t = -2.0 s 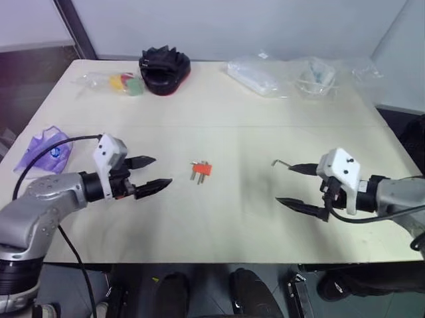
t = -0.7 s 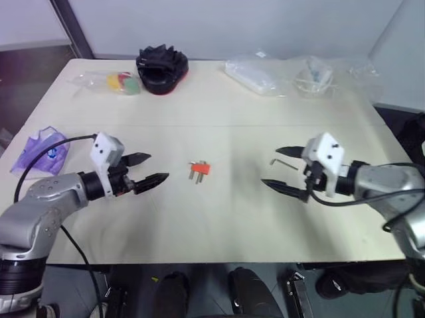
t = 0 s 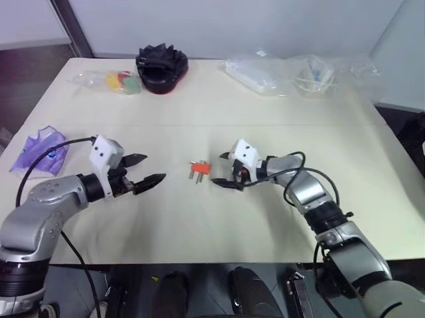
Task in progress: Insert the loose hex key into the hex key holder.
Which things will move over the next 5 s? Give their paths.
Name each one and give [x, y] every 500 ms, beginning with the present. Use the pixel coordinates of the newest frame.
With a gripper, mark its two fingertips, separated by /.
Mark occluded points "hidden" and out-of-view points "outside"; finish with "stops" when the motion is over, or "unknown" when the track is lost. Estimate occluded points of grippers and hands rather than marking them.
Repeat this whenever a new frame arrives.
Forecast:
orange hex key holder: [200, 170] [199, 169] [198, 168] [199, 157] [206, 127] [200, 133] [199, 133] [201, 134] [199, 136] [194, 140] [192, 143]
left gripper: [147, 156]/[167, 174] [147, 158]/[166, 175] [147, 157]/[167, 175] [150, 153]/[169, 171] [167, 135]/[184, 154] [193, 117]/[206, 135] [200, 128]/[211, 137] [205, 133]/[214, 137] [203, 136]/[211, 139] [199, 141]/[206, 143] [198, 145]/[204, 147]
right gripper: [219, 156]/[211, 180] [211, 157]/[203, 181] [207, 157]/[200, 177] [206, 152]/[203, 163] [214, 121]/[213, 133] [208, 124]/[209, 137] [208, 125]/[209, 139] [210, 125]/[211, 140] [233, 133]/[227, 152] [269, 148]/[256, 167] [280, 155]/[269, 168]

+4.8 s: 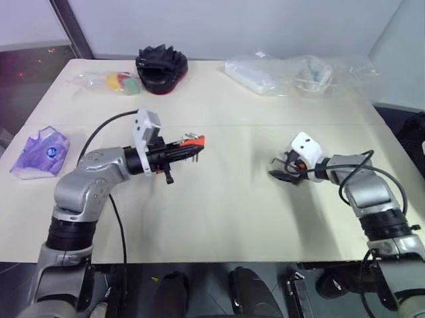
orange hex key holder: [193, 143] [192, 143] [195, 135] [199, 122] [205, 103] [208, 96] [208, 95] [208, 95] [207, 97] [209, 101] [209, 101]
silver hex key: [284, 163] [284, 164] [271, 119] [256, 62] [235, 58] [220, 57] [217, 58] [218, 59] [219, 63] [216, 70] [217, 77]
left gripper: [198, 144]/[205, 146] [197, 145]/[204, 147] [200, 137]/[207, 138] [204, 123]/[211, 124] [209, 107]/[217, 107] [212, 101]/[220, 100] [212, 101]/[220, 99] [212, 100]/[220, 99] [211, 102]/[219, 100] [213, 105]/[221, 104] [213, 105]/[221, 105]
right gripper: [284, 153]/[268, 172] [274, 159]/[271, 161] [268, 107]/[263, 108] [262, 38]/[255, 39] [241, 32]/[235, 33] [225, 30]/[219, 32] [221, 30]/[215, 33] [222, 31]/[216, 34] [224, 37]/[218, 39] [218, 44]/[212, 46] [219, 50]/[214, 53]

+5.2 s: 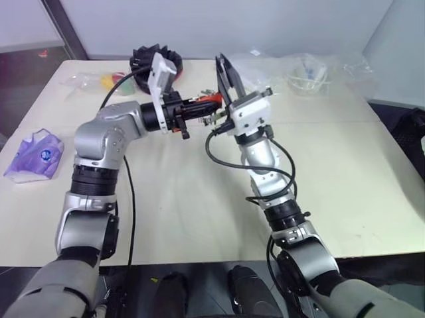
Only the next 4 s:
orange hex key holder: [209, 101] [207, 98] [211, 110] [219, 143] [220, 162] [211, 160] [220, 160] [228, 161] [227, 161]
silver hex key: [218, 79] [217, 92] [219, 114] [226, 145] [226, 164] [217, 160] [226, 160] [232, 163] [232, 162]
left gripper: [213, 105]/[221, 105] [211, 102]/[220, 101] [214, 114]/[222, 113] [222, 145]/[228, 144] [222, 164]/[228, 164] [214, 161]/[219, 160] [219, 159]/[226, 156] [222, 157]/[229, 154] [201, 145]/[213, 150]
right gripper: [221, 53]/[216, 56] [232, 59]/[214, 67] [264, 71]/[229, 86] [301, 101]/[269, 114] [313, 111]/[279, 123] [304, 115]/[272, 128] [301, 115]/[270, 128] [300, 115]/[268, 128] [286, 129]/[260, 145]

